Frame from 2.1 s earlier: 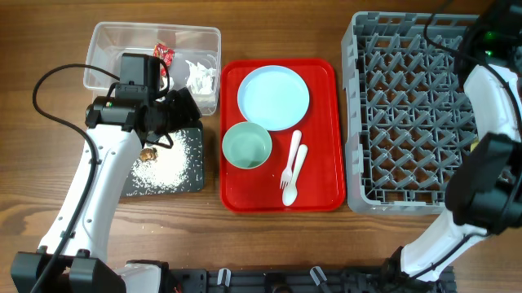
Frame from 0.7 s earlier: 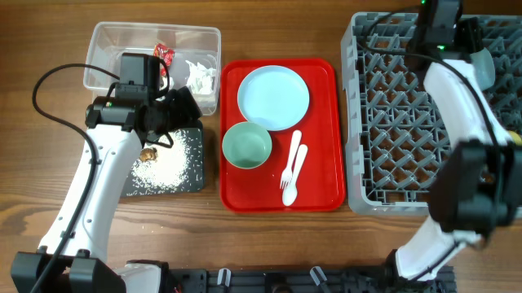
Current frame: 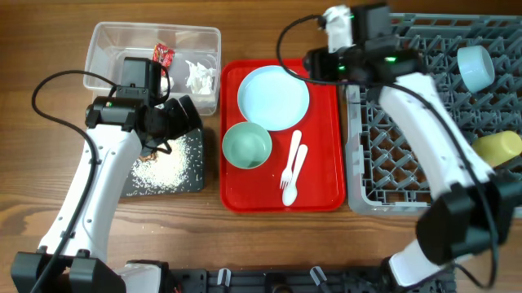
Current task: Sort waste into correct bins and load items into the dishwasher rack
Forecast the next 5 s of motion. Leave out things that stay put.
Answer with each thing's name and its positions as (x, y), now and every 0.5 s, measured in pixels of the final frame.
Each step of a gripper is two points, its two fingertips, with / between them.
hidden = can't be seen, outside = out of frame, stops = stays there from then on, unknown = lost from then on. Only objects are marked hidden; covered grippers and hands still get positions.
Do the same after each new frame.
light blue plate: (273, 98) (273, 98) (275, 98) (294, 63) (349, 22) hidden (451, 47) (445, 48) stops
robot's right gripper: (303, 66)/(326, 60) (301, 99)/(315, 100) (307, 103)/(309, 103) (335, 56)/(335, 56) outside (511, 17)/(511, 17) (484, 35)/(484, 35) (431, 42)/(454, 38) (335, 95)/(355, 93) (292, 145)/(311, 147) (293, 176)/(312, 178)

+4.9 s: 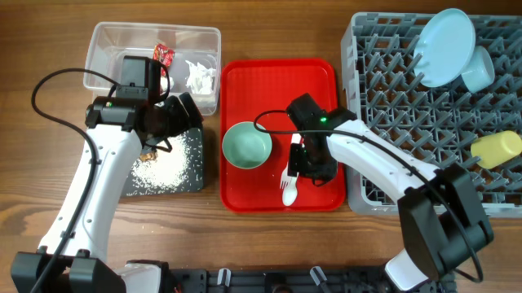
white plastic spoon: (294, 177) (294, 177) (296, 177) (302, 177) (306, 178) (305, 178) (304, 178) (304, 178) hidden (374, 127) (371, 125)
robot's right gripper: (293, 173)/(312, 176) (286, 191)/(305, 192) (291, 196)/(311, 196) (303, 192)/(323, 192) (300, 195)/(321, 194) (299, 195)/(315, 194) (300, 196)/(313, 194) (301, 195)/(312, 194) (324, 152)/(336, 152) (370, 136)/(383, 136) (364, 145)/(385, 145)

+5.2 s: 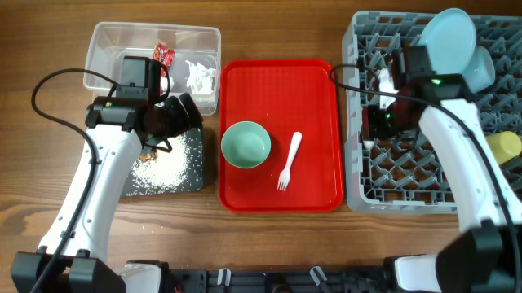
white plastic fork: (290, 162) (290, 162) (290, 162) (292, 162) (303, 164) (303, 164) (311, 155) (343, 140) (370, 141) hidden (370, 130)
robot's right gripper: (363, 132)/(386, 132) (310, 133)/(331, 131) (289, 156)/(309, 157) (288, 163)/(306, 165) (301, 165)/(307, 165) (299, 166)/(308, 166) (306, 166)/(307, 166) (355, 126)/(357, 126) (366, 144)/(373, 144) (366, 137)/(382, 138) (313, 114)/(337, 112)

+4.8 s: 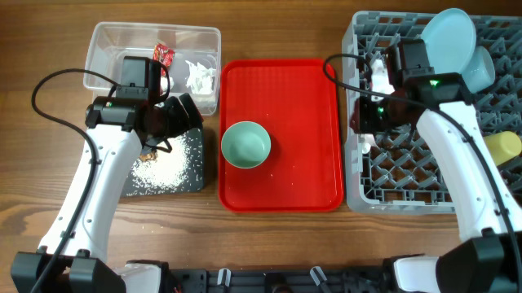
green bowl: (246, 145) (246, 145) (246, 145) (290, 103) (334, 60) hidden (431, 32) (400, 36) (387, 50) hidden (374, 57)
robot's left gripper: (161, 136)/(197, 117) (161, 136)/(197, 117) (161, 136)/(197, 116) (161, 136)/(197, 117) (161, 136)/(197, 117) (161, 136)/(197, 116) (161, 135)/(197, 115) (161, 134)/(197, 114) (161, 134)/(197, 114) (161, 134)/(197, 114) (164, 126)/(202, 110)
robot's right gripper: (347, 121)/(363, 121) (272, 120)/(299, 116) (264, 144)/(280, 145) (287, 138)/(287, 138) (371, 59)/(371, 59) (454, 26)/(454, 27) (443, 32)/(443, 32) (412, 36)/(412, 36) (393, 67)/(399, 65) (362, 63)/(395, 60) (345, 95)/(385, 96)

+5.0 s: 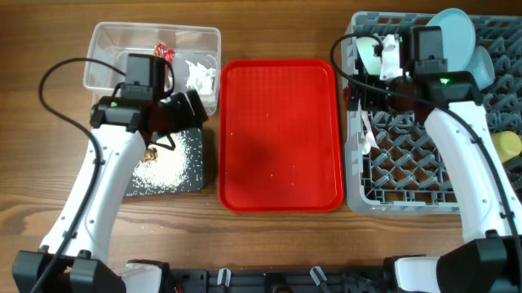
robot's left gripper: (164, 126)/(202, 110) (169, 164)/(209, 155) (170, 167)/(212, 164) (168, 167)/(210, 164) (168, 167)/(210, 164) (168, 167)/(210, 164) (168, 167)/(210, 164) (168, 167)/(210, 164) (168, 167)/(210, 164) (145, 164)/(182, 153) (142, 154)/(183, 154)
robot's right gripper: (345, 95)/(385, 96) (345, 125)/(384, 127) (365, 146)/(410, 142) (362, 144)/(407, 141) (372, 139)/(423, 127) (368, 150)/(420, 137) (360, 154)/(405, 145) stops

